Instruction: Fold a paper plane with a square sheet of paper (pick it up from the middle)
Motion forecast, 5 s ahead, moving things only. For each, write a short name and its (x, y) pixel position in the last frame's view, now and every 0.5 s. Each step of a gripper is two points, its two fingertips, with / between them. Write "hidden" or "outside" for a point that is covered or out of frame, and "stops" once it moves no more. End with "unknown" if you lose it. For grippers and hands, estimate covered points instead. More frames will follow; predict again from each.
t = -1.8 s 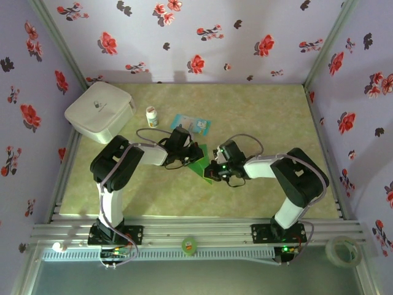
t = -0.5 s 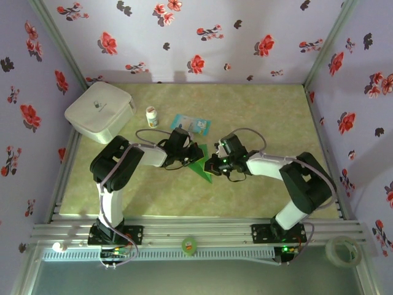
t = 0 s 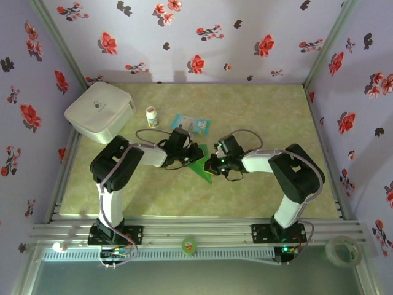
robot's left gripper: (203, 156)/(203, 156) (203, 153)/(203, 153) (203, 163)/(203, 163) (197, 155)/(197, 155) (190, 146)/(190, 146) (185, 142)/(186, 142) (202, 151)/(202, 150) (199, 159)/(199, 159) stops
robot's right gripper: (205, 169)/(205, 170) (205, 170)/(205, 170) (205, 170)/(205, 170) (205, 170)/(205, 170) (205, 171)/(205, 171) (206, 172)/(206, 172) (206, 172)/(206, 172) (204, 171)/(204, 171) (201, 171)/(202, 171) (211, 183)/(212, 184) (215, 181)/(221, 184)

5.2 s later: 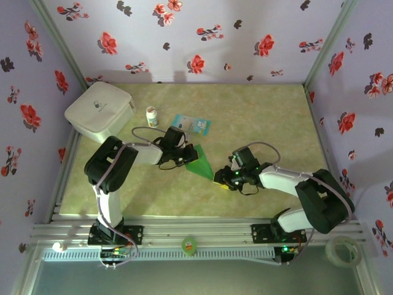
green folded paper: (197, 161) (197, 161) (197, 161) (197, 161) (197, 161) (197, 161) (197, 161) (197, 161) (199, 161) (205, 159) (207, 160)
robot's left gripper: (197, 158)/(198, 158) (197, 158)/(198, 158) (197, 157)/(197, 157) (196, 157)/(197, 157) (197, 157)/(197, 157) (197, 157)/(197, 157) (197, 157)/(197, 157) (196, 157)/(197, 157) (193, 146)/(197, 144) (171, 143)/(176, 141) (153, 144)/(159, 140)
robot's right gripper: (215, 181)/(220, 184) (214, 177)/(218, 180) (213, 176)/(218, 180) (212, 173)/(216, 177) (210, 168)/(213, 171) (210, 170)/(213, 174) (211, 174)/(214, 177) (210, 173)/(211, 174) (216, 168)/(216, 168) (242, 153)/(242, 153) (212, 178)/(214, 175)

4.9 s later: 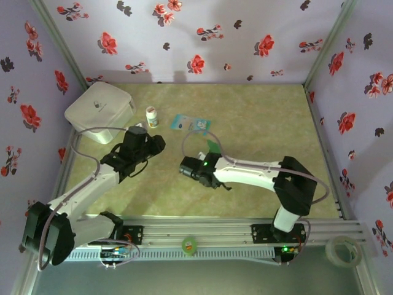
green folded paper: (209, 158) (202, 166) (200, 168) (206, 167) (212, 166) (212, 166) (212, 166) (212, 166) (212, 166) (213, 164) (215, 159)
robot's left gripper: (156, 144)/(162, 140) (155, 146)/(161, 142) (174, 152)/(177, 150) (193, 155)/(195, 154) (203, 159)/(203, 159) (203, 160)/(204, 160) (203, 160)/(203, 160) (203, 160)/(204, 160) (203, 160)/(204, 160) (202, 159)/(206, 157) (207, 157)/(214, 159)
robot's right gripper: (220, 171)/(221, 170) (205, 177)/(211, 174) (204, 172)/(205, 173) (208, 174)/(209, 174) (209, 172)/(210, 173) (222, 157)/(227, 163) (219, 161)/(223, 166) (216, 158)/(219, 161) (216, 159)/(218, 160) (219, 158)/(219, 158) (221, 154)/(221, 154)

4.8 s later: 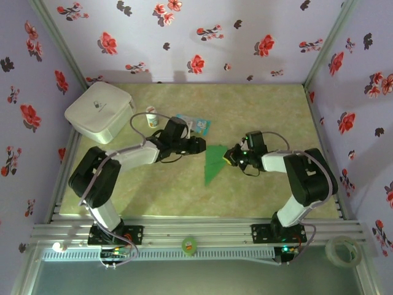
robot's left gripper: (201, 147)/(206, 147) (206, 167)/(214, 172) (207, 165)/(214, 171) (207, 167)/(212, 171) (208, 167)/(210, 169) stops
robot's right gripper: (224, 157)/(224, 157) (222, 151)/(222, 152) (222, 152)/(222, 152) (222, 152)/(222, 152) (221, 151)/(223, 154) (235, 150)/(240, 156) (233, 156)/(237, 160) (223, 160)/(226, 162) (219, 158)/(219, 158) (215, 156)/(215, 156) (213, 156)/(213, 156)

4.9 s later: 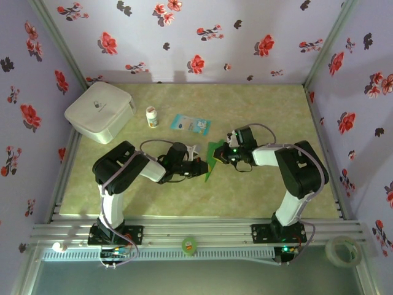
robot's left gripper: (210, 169)/(210, 169) (210, 169)/(210, 169) (210, 169)/(210, 169) (210, 169)/(211, 169) (209, 172)/(209, 172) (205, 174)/(207, 174) (205, 176)/(206, 175) (207, 167)/(208, 167) (215, 168)/(215, 168) (210, 174)/(210, 174) (202, 182)/(203, 182)

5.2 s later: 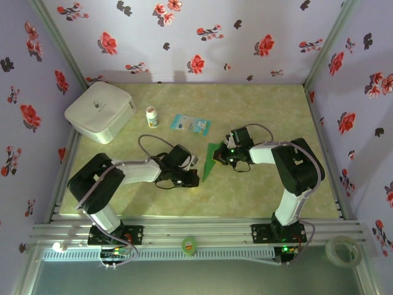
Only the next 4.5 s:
robot's left gripper: (198, 184)/(199, 184) (212, 161)/(212, 161) (211, 165)/(211, 165) (209, 167)/(209, 167) (208, 168)/(209, 168) (208, 169)/(208, 169) (207, 169)/(208, 169) (206, 170)/(206, 170) (214, 167)/(214, 167) (201, 181)/(202, 181)
robot's right gripper: (214, 158)/(214, 158) (214, 158)/(214, 158) (214, 158)/(214, 158) (216, 151)/(216, 151) (213, 157)/(213, 157) (227, 143)/(227, 143) (216, 143)/(216, 143) (216, 155)/(216, 155) stops

